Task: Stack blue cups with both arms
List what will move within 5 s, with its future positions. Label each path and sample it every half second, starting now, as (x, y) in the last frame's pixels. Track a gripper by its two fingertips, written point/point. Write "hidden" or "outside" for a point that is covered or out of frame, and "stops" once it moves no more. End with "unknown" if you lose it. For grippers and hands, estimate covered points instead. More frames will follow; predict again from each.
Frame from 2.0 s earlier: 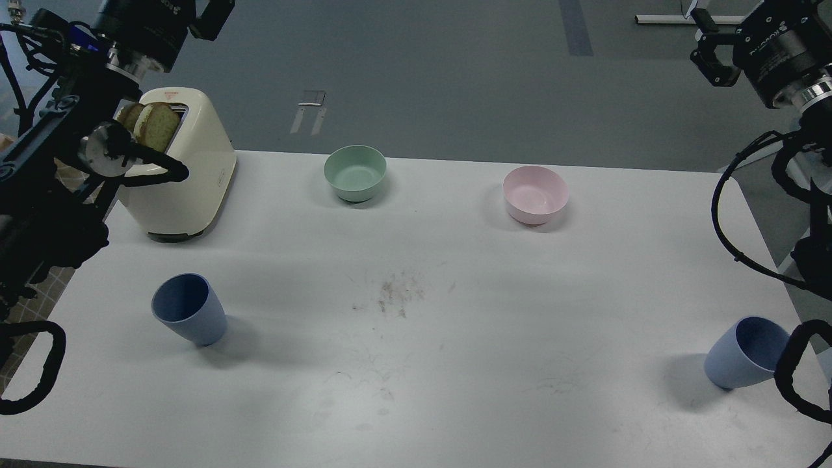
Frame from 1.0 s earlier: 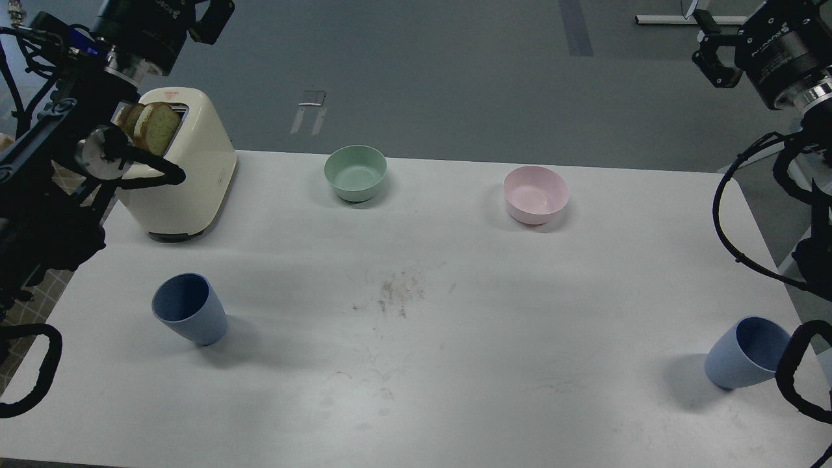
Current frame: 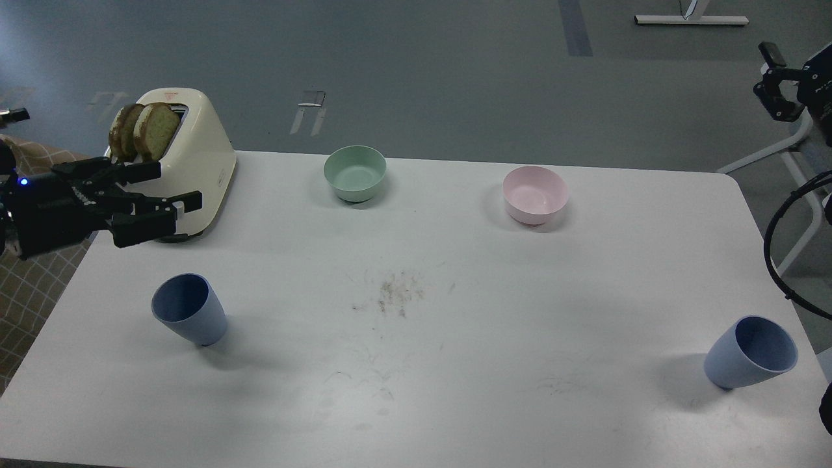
blue cup: (190, 309) (190, 309) (190, 309) (192, 310) (194, 311) (247, 296) (336, 266) (404, 254) (417, 267) stops
robot's left gripper: (206, 190)/(168, 163) (165, 252)/(136, 234) (158, 271)/(146, 264) (166, 290)/(148, 278) (175, 291)/(171, 288) (182, 255)/(182, 255) (326, 203)/(326, 203) (397, 229)/(397, 229) (411, 241)/(411, 241) (422, 248)/(401, 219) (433, 50)/(405, 67)
robot's right gripper: outside/(768, 36) outside/(777, 37) outside/(789, 33) outside/(796, 36) outside/(801, 37) outside/(819, 40) outside outside outside outside outside

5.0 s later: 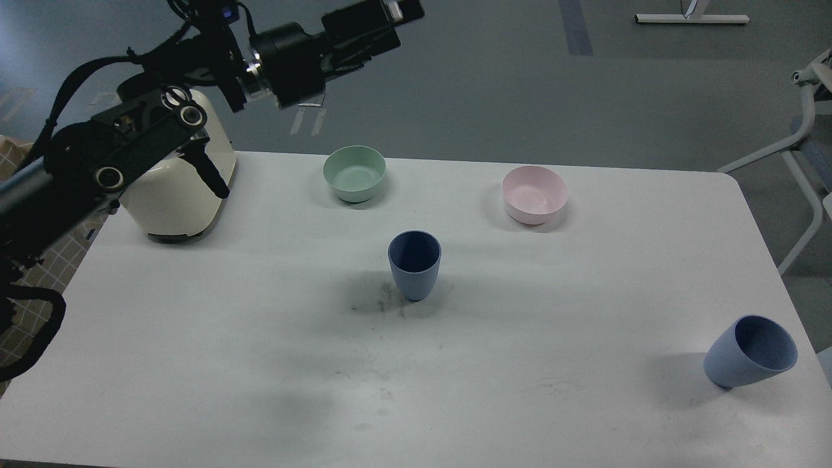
blue cup: (750, 352) (750, 352) (750, 352) (750, 352) (750, 352) (749, 352) (743, 356) (752, 285) (667, 124) (491, 118) (427, 190)
robot's left gripper: (422, 17)/(400, 44) outside outside/(243, 3) outside/(261, 8) outside/(261, 4) outside/(261, 6) outside/(261, 8) outside/(261, 5) outside outside outside
robot's right gripper: outside outside (731, 197)/(784, 206) (754, 283)/(811, 287) (767, 324)/(810, 328) (771, 336)/(798, 339) (759, 346)/(768, 347) (772, 304)/(772, 304) (698, 84)/(698, 84) (453, 107)/(453, 107) (430, 176)/(430, 176)

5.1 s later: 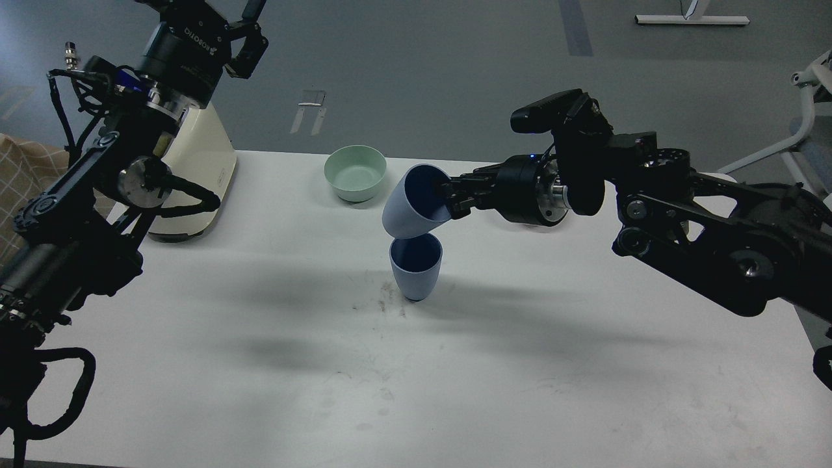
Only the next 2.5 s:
blue cup: (417, 202) (421, 216) (426, 222) (422, 247) (416, 250) (413, 247)
robot's right gripper: (433, 183)/(433, 183) (438, 201)/(438, 201) (441, 210)/(445, 208) (436, 212)/(447, 208) (436, 106)/(485, 104) outside

